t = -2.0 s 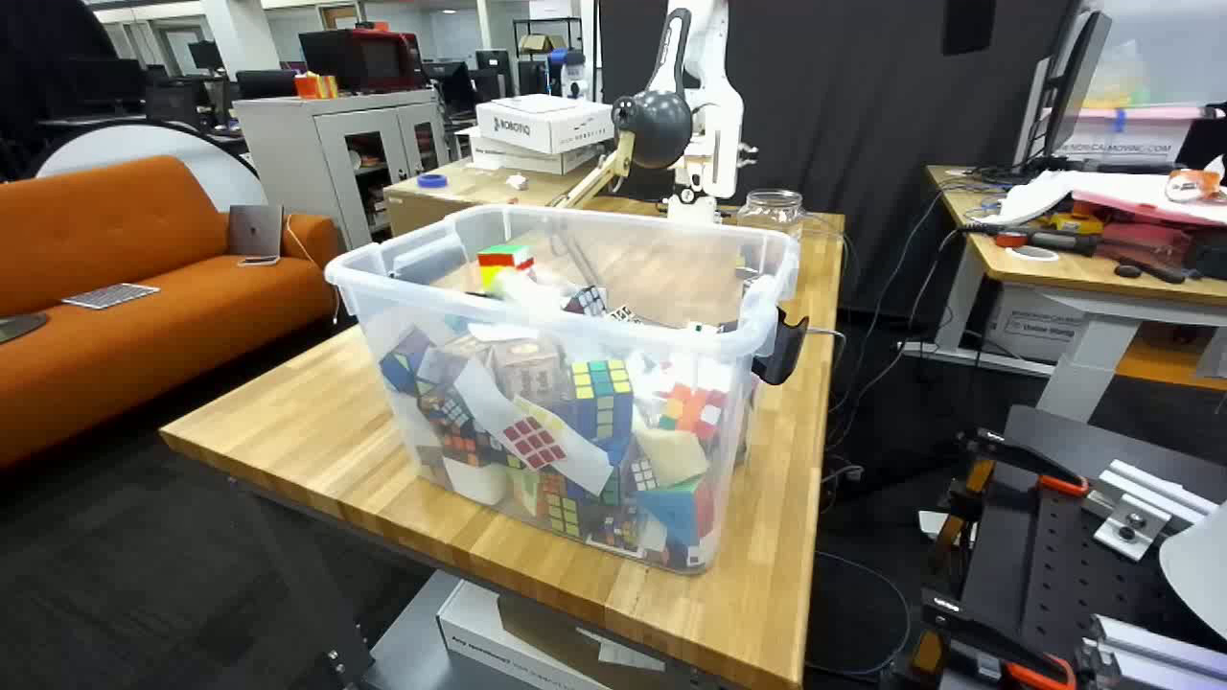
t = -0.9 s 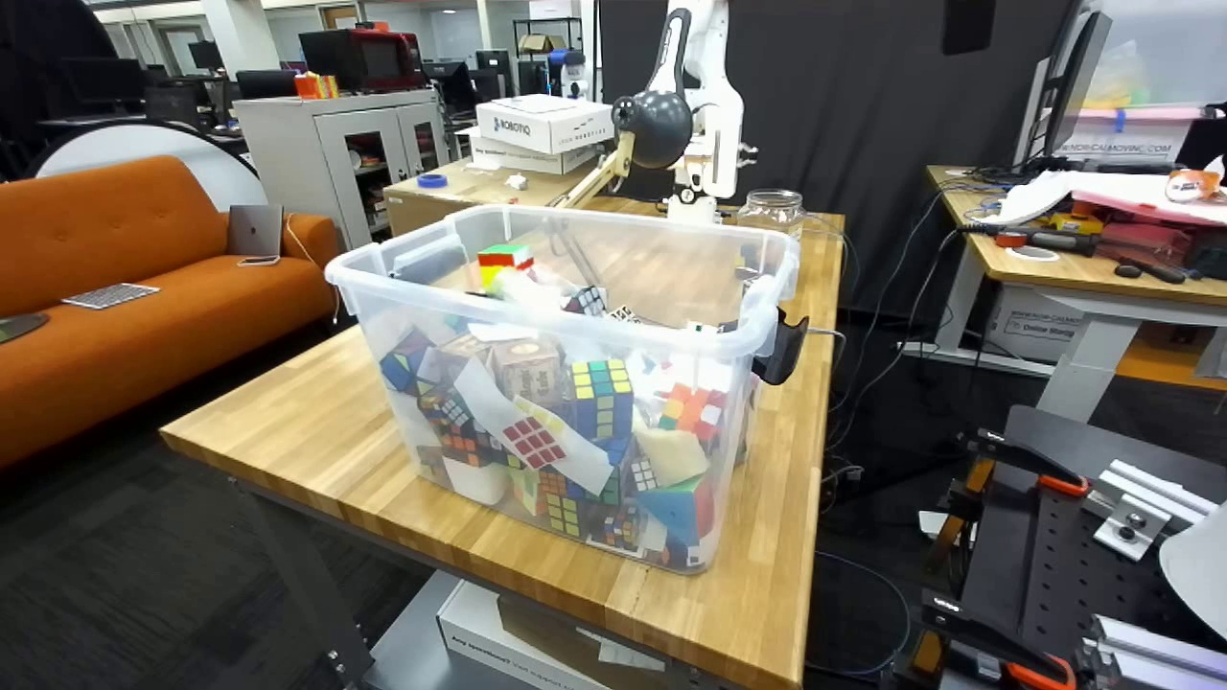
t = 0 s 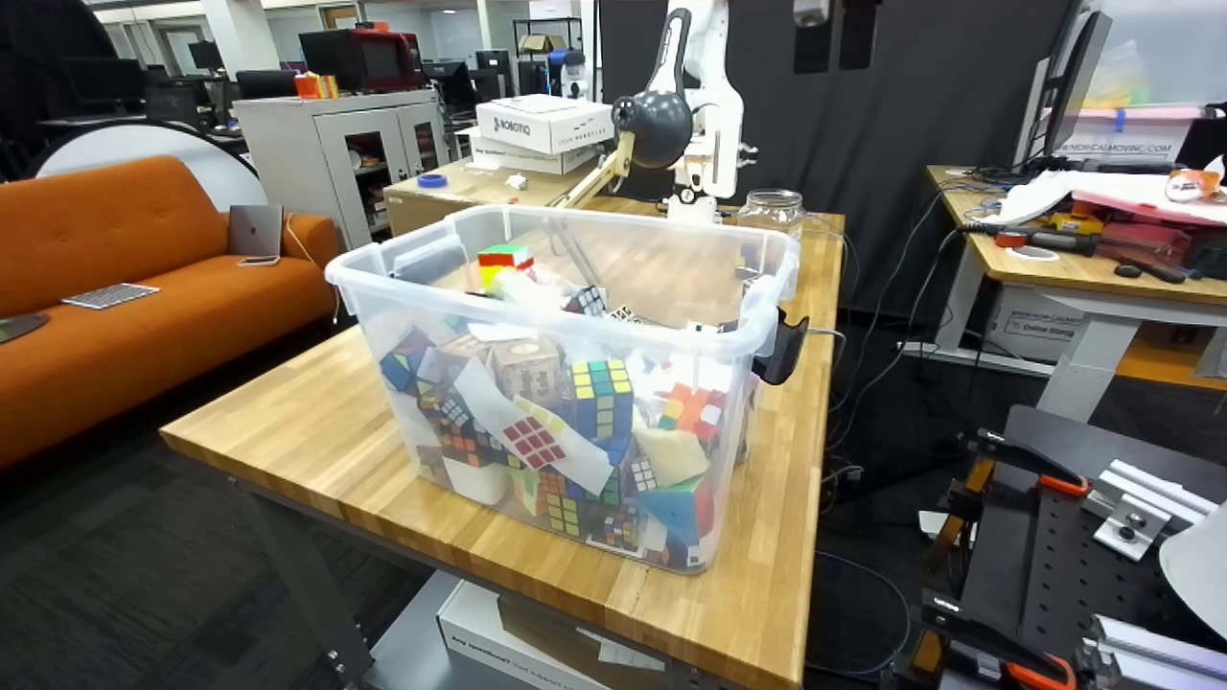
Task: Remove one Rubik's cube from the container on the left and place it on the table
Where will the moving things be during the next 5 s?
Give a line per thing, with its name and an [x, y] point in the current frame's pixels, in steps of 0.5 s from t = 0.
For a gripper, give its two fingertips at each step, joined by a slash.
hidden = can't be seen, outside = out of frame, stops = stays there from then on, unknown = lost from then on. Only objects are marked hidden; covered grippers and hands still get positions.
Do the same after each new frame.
gripper: [850, 66]/[814, 71] [830, 71]/[783, 75] [807, 77]/[747, 81] [711, 127]/[628, 132] [697, 126]/[613, 131] [683, 124]/[590, 120] [675, 141]/[582, 137] [674, 144]/[580, 140] [672, 205]/[577, 212] [681, 241]/[587, 255] [681, 243]/[587, 257]

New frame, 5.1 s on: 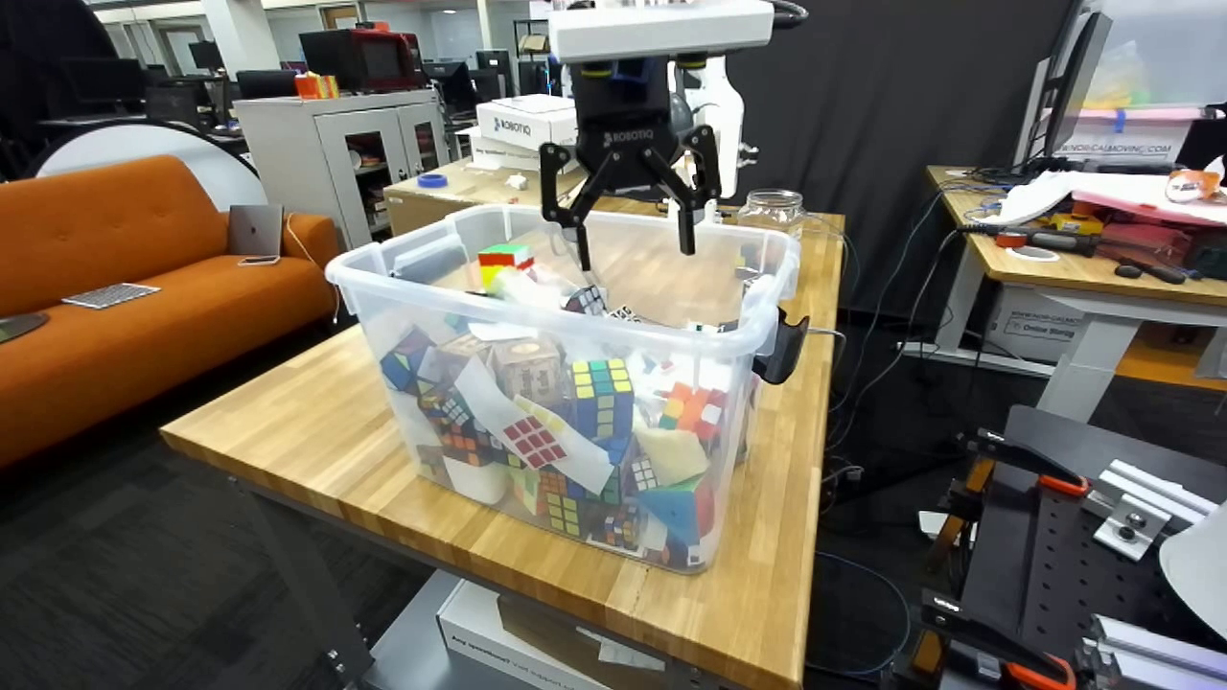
black Rubik's cube with yellow, green and blue stickers: [602, 402] [602, 402] [602, 402] [602, 402] [602, 402] [602, 402] [602, 402] [601, 402] [599, 402] [596, 397] [615, 313]
gripper: [681, 251]/[588, 265] [664, 311]/[577, 328] [660, 343]/[574, 361] [661, 361]/[577, 381] [657, 361]/[573, 380] [653, 364]/[573, 384] [617, 372]/[539, 392] [620, 374]/[542, 394] [619, 375]/[540, 396] [616, 383]/[564, 396] [616, 326]/[561, 335]

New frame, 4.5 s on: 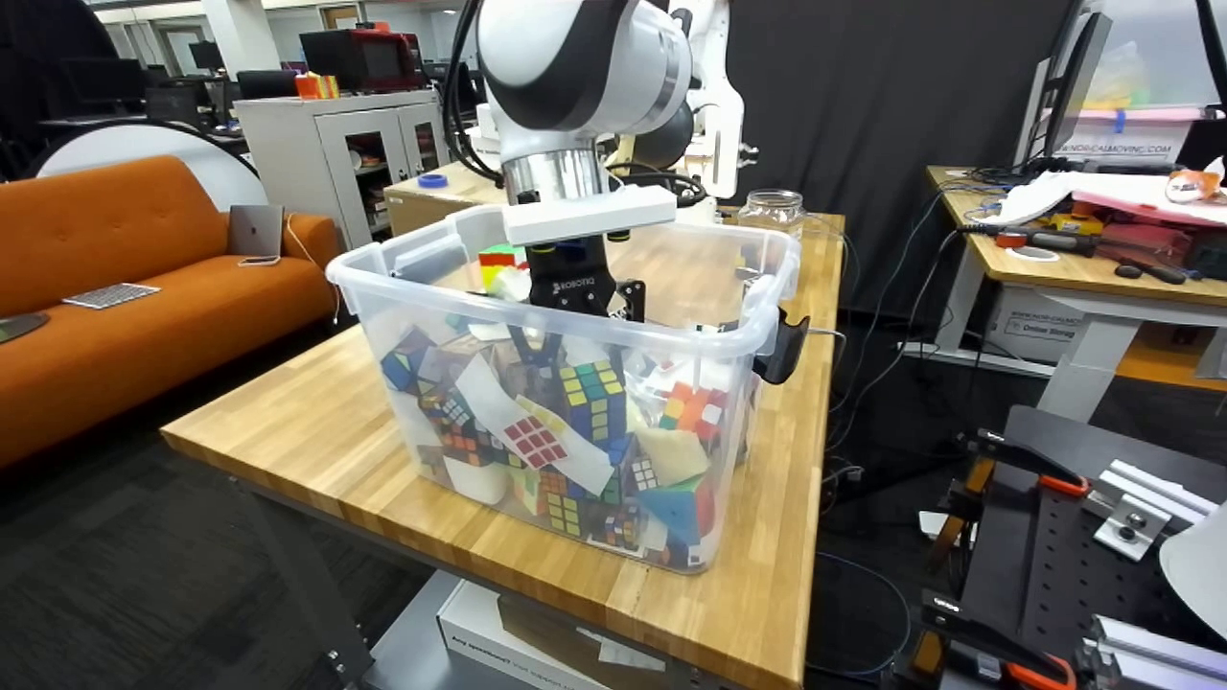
black Rubik's cube with yellow, green and blue stickers: [594, 402] [613, 318] [632, 234] [650, 155] [655, 156] [684, 144] [775, 112] [777, 117] [782, 157] [784, 195] [783, 200]
gripper: [615, 384]/[563, 397] [617, 334]/[563, 343] [629, 198]/[568, 198] [680, 145]/[619, 140] [683, 147]/[622, 142] [711, 133]/[656, 127] [810, 105]/[763, 98] [808, 106]/[762, 100] [805, 152]/[760, 147] [806, 188]/[764, 185] [806, 187]/[764, 184]

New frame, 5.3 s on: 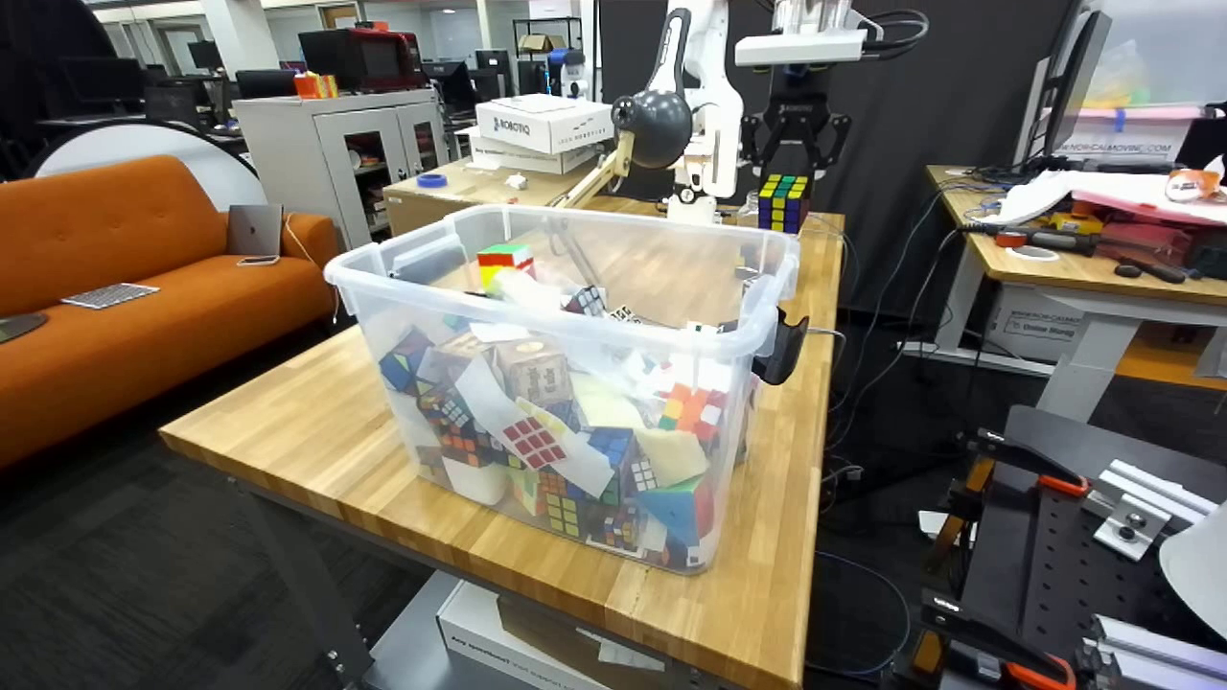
black Rubik's cube with yellow, green and blue stickers: [784, 205] [782, 269] [780, 274] [782, 288] [791, 324] [784, 325] [778, 327] [771, 328] [763, 330] hidden hidden
gripper: [806, 197]/[765, 194] [806, 263]/[768, 259] [802, 270]/[764, 267] [807, 284]/[770, 281] [816, 320]/[781, 319] [806, 334]/[773, 334] [799, 335]/[767, 336] [788, 335]/[757, 335] [785, 328]/[747, 328] [787, 318]/[742, 318] [807, 266]/[755, 267]

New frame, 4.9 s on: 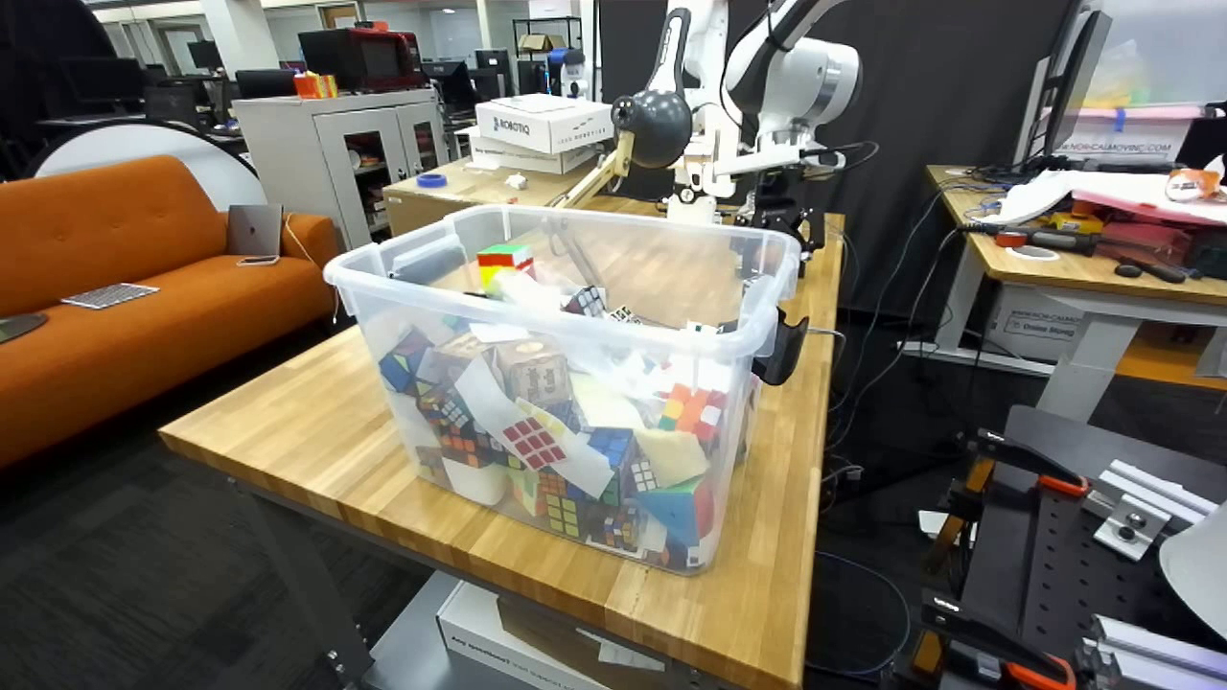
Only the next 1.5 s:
gripper: [797, 281]/[748, 281] [837, 229]/[778, 230] [866, 182]/[801, 177] [922, 188]/[852, 181]

